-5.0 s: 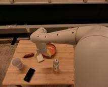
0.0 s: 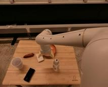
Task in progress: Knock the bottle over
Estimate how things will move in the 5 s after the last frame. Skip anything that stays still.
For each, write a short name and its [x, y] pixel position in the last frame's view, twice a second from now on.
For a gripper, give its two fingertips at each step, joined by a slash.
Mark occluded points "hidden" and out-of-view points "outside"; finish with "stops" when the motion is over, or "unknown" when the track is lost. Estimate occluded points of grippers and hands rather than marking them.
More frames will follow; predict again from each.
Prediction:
robot's right gripper: [40, 57]/[53, 56] [41, 57]/[54, 57] [42, 57]/[55, 57] [44, 57]/[56, 57] [45, 57]/[58, 57] [46, 57]/[59, 57] [47, 58]/[60, 58] [47, 58]/[60, 58] stops

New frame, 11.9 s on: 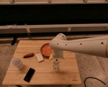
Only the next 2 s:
small white bottle: [56, 65] [57, 65] [58, 65] [61, 66] [69, 71]
robot's right gripper: [51, 59]/[63, 58] [53, 60]/[66, 59] [57, 59]/[70, 59] [60, 59]/[72, 59] [60, 59]/[73, 60]

